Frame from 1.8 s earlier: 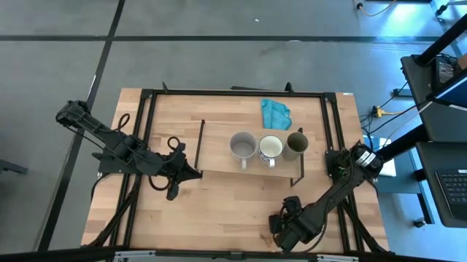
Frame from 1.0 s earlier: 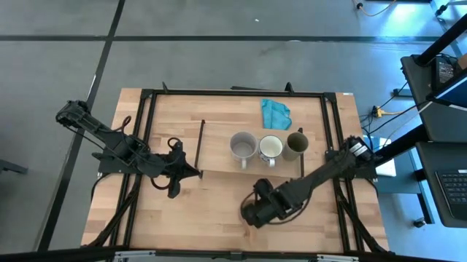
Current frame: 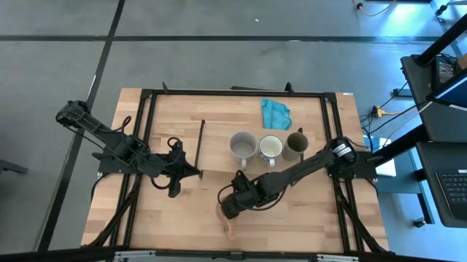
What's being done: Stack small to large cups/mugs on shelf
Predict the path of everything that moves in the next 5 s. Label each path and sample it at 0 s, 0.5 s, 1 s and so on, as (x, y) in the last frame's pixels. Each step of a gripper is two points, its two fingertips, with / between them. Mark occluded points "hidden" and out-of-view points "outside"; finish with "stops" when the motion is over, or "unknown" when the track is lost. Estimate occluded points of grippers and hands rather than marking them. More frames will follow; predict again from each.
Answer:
wooden cup with handle: (227, 215) (223, 215) (217, 213) (211, 211) (208, 210) (209, 209) (209, 209) (209, 208) stops
robot's left gripper: (200, 173)/(200, 173) (199, 175)/(199, 175) (197, 178)/(197, 178) (195, 182)/(195, 182) (192, 185)/(192, 185) (183, 198)/(183, 198) (185, 206)/(182, 211) (196, 206)/(190, 211) (203, 208)/(197, 212) (207, 201)/(202, 206) (207, 201)/(202, 207)
robot's right gripper: (236, 204)/(238, 203) (232, 205)/(234, 204) (229, 204)/(231, 203) (220, 204)/(222, 203) (217, 203)/(223, 200) (209, 206)/(215, 202) (187, 196)/(192, 188) (195, 170)/(202, 160) (202, 152)/(209, 144) (206, 150)/(212, 143) (206, 153)/(213, 145)

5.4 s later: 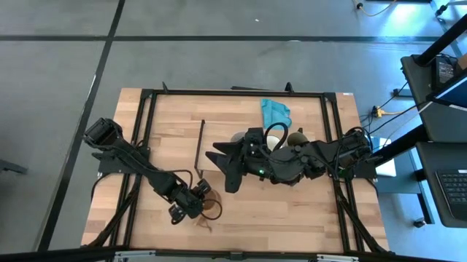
wooden cup with handle: (209, 205) (206, 201) (207, 201) (213, 202) (213, 186) (212, 165) (216, 151) stops
robot's left gripper: (204, 202)/(198, 207) (203, 203)/(201, 205) (202, 205)/(201, 206) (206, 209)/(204, 210) (200, 193)/(199, 195) (204, 166)/(203, 167) (208, 152)/(207, 153) (206, 153)/(205, 154) (207, 148)/(206, 149) stops
robot's right gripper: (206, 153)/(213, 145) (206, 154)/(214, 145) (207, 154)/(214, 146) (221, 163)/(228, 154) (231, 168)/(235, 157) (234, 173)/(238, 162) (239, 177)/(243, 165) (240, 177)/(244, 165) stops

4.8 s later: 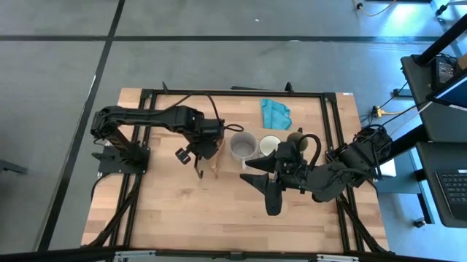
robot's left gripper: (207, 150)/(204, 152) (207, 149)/(204, 152) (207, 152)/(206, 154) (207, 154)/(206, 156) (207, 155)/(204, 158) (210, 152)/(207, 155) (207, 148)/(204, 152) (205, 158)/(203, 162) (219, 182)/(217, 185) (226, 176)/(226, 176) (221, 173)/(221, 173)

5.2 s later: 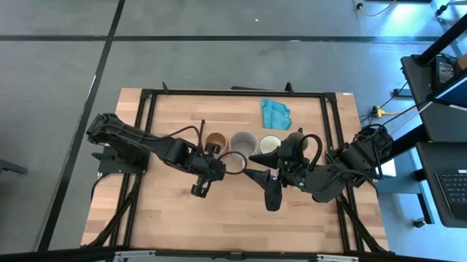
robot's left gripper: (218, 173)/(218, 173) (219, 171)/(219, 171) (200, 149)/(200, 149) (196, 157)/(196, 157) (204, 163)/(204, 163) (207, 164)/(207, 164) (207, 164)/(207, 164) (208, 163)/(208, 163) (206, 168)/(206, 169) (206, 161)/(206, 162) (181, 180)/(181, 180)
robot's right gripper: (243, 171)/(249, 159) (244, 171)/(250, 159) (245, 171)/(251, 159) (245, 170)/(251, 159) (245, 171)/(251, 159) (245, 171)/(251, 159) (245, 171)/(251, 159) (245, 171)/(251, 159) (245, 171)/(251, 159) (257, 168)/(258, 155) (265, 233)/(253, 213)

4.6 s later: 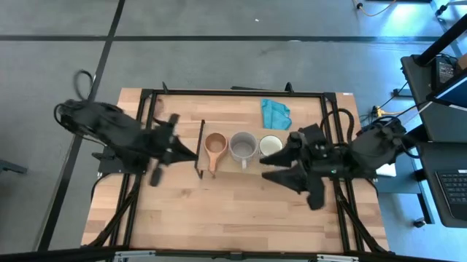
robot's left gripper: (199, 158)/(199, 159) (179, 195)/(178, 197) (134, 230)/(131, 231) (121, 198)/(119, 199) (108, 167)/(106, 168) (122, 138)/(121, 140) (137, 126)/(136, 128) (136, 130)/(135, 132) (142, 126)/(141, 128) (135, 115)/(135, 116) (95, 93)/(94, 95)
robot's right gripper: (261, 173)/(259, 160) outside/(256, 246) outside/(222, 247) (216, 210)/(206, 197) (267, 159)/(259, 146) (306, 147)/(299, 135) (330, 144)/(323, 132) (335, 142)/(328, 130) stops

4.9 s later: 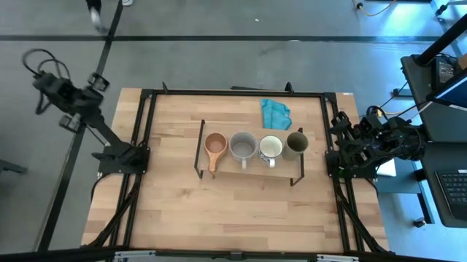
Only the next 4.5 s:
robot's left gripper: (105, 103)/(104, 104) (102, 87)/(102, 88) (117, 99)/(117, 100) (120, 103)/(120, 105) (118, 105)/(118, 106) (123, 107)/(123, 109) (143, 112)/(143, 114) (143, 115)/(142, 116) (155, 122)/(154, 124) (161, 125)/(161, 126)
robot's right gripper: (335, 142)/(328, 131) (334, 141)/(327, 130) (336, 137)/(329, 126) (329, 142)/(323, 130) (325, 146)/(319, 135) stops

